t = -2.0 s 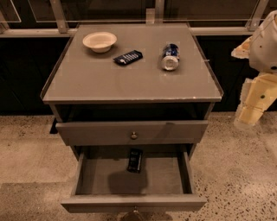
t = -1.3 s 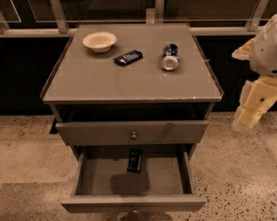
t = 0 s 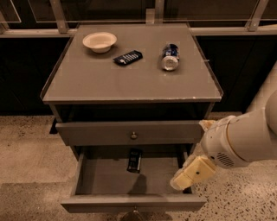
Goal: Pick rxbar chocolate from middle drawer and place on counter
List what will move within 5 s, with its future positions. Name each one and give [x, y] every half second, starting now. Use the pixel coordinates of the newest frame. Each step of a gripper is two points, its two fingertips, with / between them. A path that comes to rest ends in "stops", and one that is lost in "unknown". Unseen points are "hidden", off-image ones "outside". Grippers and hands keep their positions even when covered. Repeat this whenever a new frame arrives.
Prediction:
robot gripper with yellow fingers: [172, 185]/[200, 123] [158, 204]/[189, 146] [146, 208]/[179, 156] [137, 205]/[171, 159] [134, 206]/[170, 162] [135, 202]/[170, 161] [135, 189]/[172, 153] [135, 188]/[170, 152] [132, 184]/[166, 151] [129, 180]/[161, 149] [125, 175]/[155, 147]

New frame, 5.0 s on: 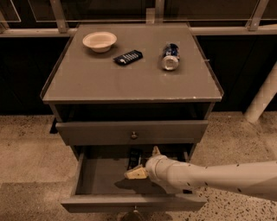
robot gripper with yellow fingers: [125, 175]/[155, 147] [120, 177]/[151, 150] [122, 177]/[152, 150] [124, 174]/[153, 149] [124, 171]/[152, 147] [122, 171]/[151, 149] [120, 174]/[150, 154] [117, 175]/[147, 155] [116, 174]/[146, 155] [114, 173]/[144, 154] [114, 173]/[144, 153]

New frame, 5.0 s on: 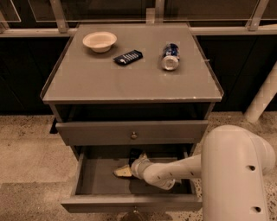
black chocolate rxbar: [135, 161] [135, 161] [135, 161] [134, 160] [132, 160] [135, 157] [137, 153] [146, 146] [149, 147] [153, 150] [155, 160]
robot gripper with yellow fingers: [114, 173]/[144, 153] [117, 172]/[146, 153] [119, 171]/[146, 154] [121, 168]/[143, 155] [126, 162]/[137, 156] [129, 160]/[141, 154] [132, 157]/[143, 150] [141, 149]/[152, 145] [144, 149]/[155, 145] [147, 152]/[158, 149] [148, 161]/[160, 157]

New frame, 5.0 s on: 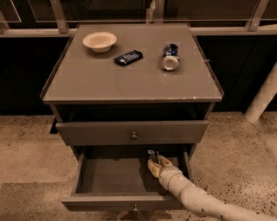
black chocolate rxbar: [155, 160] [154, 158] [156, 159] [156, 164] [153, 167] [151, 170] [145, 163] [141, 150] [138, 137] [137, 120] [137, 102]
robot gripper with yellow fingers: [148, 161]/[160, 157] [148, 159]/[159, 153] [150, 161]/[160, 153] [151, 166]/[161, 158] [150, 170]/[159, 161] [149, 174]/[158, 164] [142, 167]/[150, 155] [139, 156]/[147, 142] [136, 145]/[143, 128] [137, 128]/[142, 110] [138, 110]/[140, 92]

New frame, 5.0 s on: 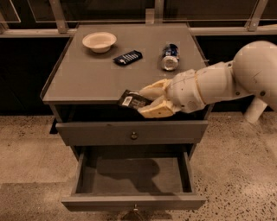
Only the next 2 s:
black chocolate rxbar: [137, 102] [141, 82] [145, 74] [148, 70] [148, 70]
robot gripper with yellow fingers: [138, 110]/[140, 92] [142, 89]/[144, 71] [145, 79]/[148, 63] [147, 76]/[151, 61] [146, 76]/[151, 60]

